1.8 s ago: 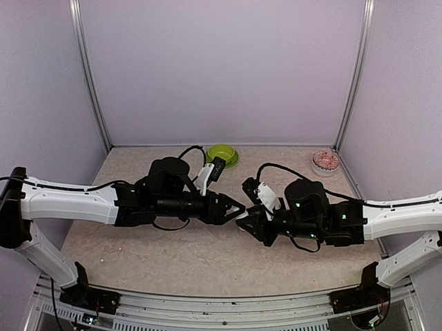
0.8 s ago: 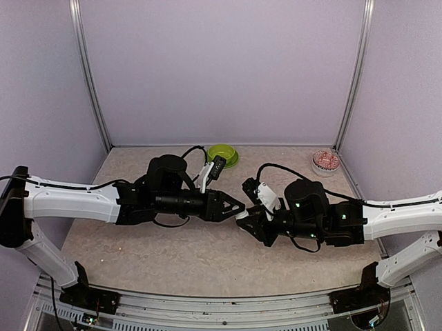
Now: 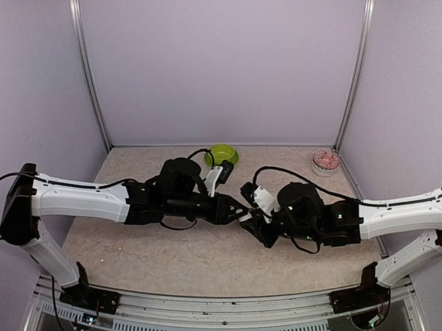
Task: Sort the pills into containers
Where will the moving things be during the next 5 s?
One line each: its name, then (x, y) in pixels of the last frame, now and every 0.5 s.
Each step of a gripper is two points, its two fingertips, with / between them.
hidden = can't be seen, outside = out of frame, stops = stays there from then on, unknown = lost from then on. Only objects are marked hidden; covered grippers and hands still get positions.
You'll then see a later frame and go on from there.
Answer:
robot's left gripper: (240, 210)/(247, 211) (242, 213)/(248, 215) (245, 216)/(250, 220) (240, 217)/(248, 226) (235, 207)/(248, 218) (238, 211)/(250, 223) stops
robot's right gripper: (242, 224)/(248, 217) (243, 226)/(250, 218) (245, 231)/(251, 223) (244, 231)/(250, 223) (244, 228)/(251, 220) (244, 225)/(251, 217) (243, 227)/(249, 219) (241, 228)/(247, 220) (237, 232)/(243, 225) (242, 223)/(249, 215) (243, 222)/(250, 214)

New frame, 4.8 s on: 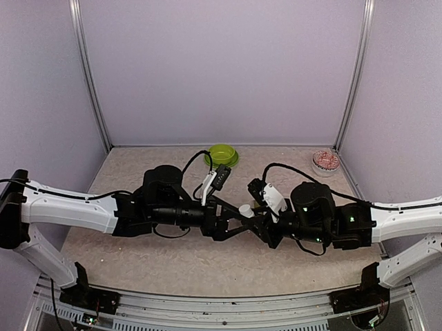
robot's right gripper: (244, 221)/(250, 214) (243, 223)/(249, 216) (239, 229)/(245, 221) (238, 232)/(244, 224) (242, 225)/(248, 217) (246, 220)/(252, 213) (243, 222)/(249, 215) (240, 227)/(246, 219) (238, 229)/(244, 221) (240, 226)/(245, 219) (242, 226)/(247, 219)

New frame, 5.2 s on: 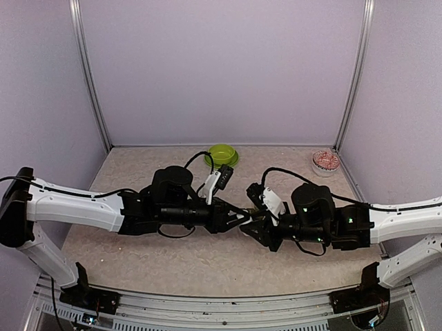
white pill bottle: (245, 221) (246, 224) (241, 224) (223, 210) (198, 208) hidden hidden hidden (189, 178) hidden hidden
robot's left gripper: (244, 214)/(248, 216) (246, 219)/(249, 224) (241, 217)/(243, 222) (217, 201)/(222, 203) (194, 200)/(200, 201) (187, 189)/(193, 190) (186, 173)/(192, 173) (183, 173)/(196, 174) (181, 166)/(204, 167) (215, 185)/(236, 192) (223, 202)/(240, 208)
robot's right gripper: (242, 227)/(248, 219) (244, 233)/(249, 224) (244, 238)/(253, 218) (254, 224)/(272, 202) (258, 227)/(277, 207) (260, 227)/(280, 208) (261, 227)/(281, 210) (260, 230)/(280, 212) (265, 217)/(286, 207) (271, 196)/(289, 194) (263, 199)/(277, 199)

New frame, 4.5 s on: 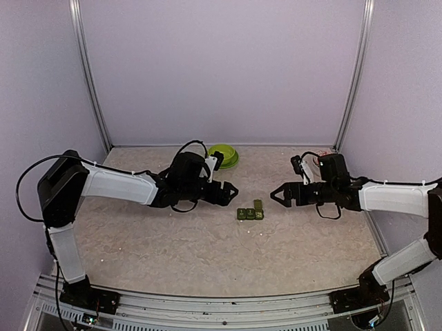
robot's left gripper: (215, 185)/(236, 192) (223, 202)/(240, 208) (225, 206)/(241, 212) (226, 207)/(242, 212) (229, 209)/(245, 215) (231, 209)/(246, 214) (232, 207)/(249, 212) (228, 204)/(245, 209) (234, 202)/(251, 207) (237, 203)/(253, 207) (239, 204)/(253, 209)
robot's right gripper: (271, 196)/(289, 194) (263, 199)/(277, 199) (257, 200)/(268, 201) (254, 201)/(263, 203) stops

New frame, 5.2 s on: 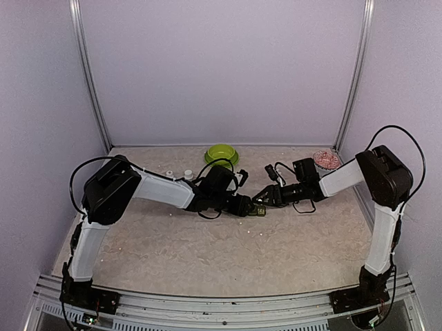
robot's left gripper: (240, 204)/(253, 209) (240, 205)/(253, 209) (240, 205)/(253, 209) (240, 204)/(253, 209) (240, 204)/(253, 208) (239, 204)/(252, 208) (239, 204)/(252, 208) (234, 206)/(249, 210) (229, 198)/(249, 203) (211, 182)/(235, 187) (174, 168)/(199, 170)
robot's right gripper: (254, 200)/(261, 201) (256, 197)/(262, 197) (257, 204)/(262, 204) (256, 207)/(261, 208) (255, 208)/(260, 208) (255, 209)/(260, 209) (256, 210)/(261, 210) (257, 198)/(265, 199) (267, 189)/(281, 187) (290, 184)/(310, 180) (311, 176)/(336, 173)

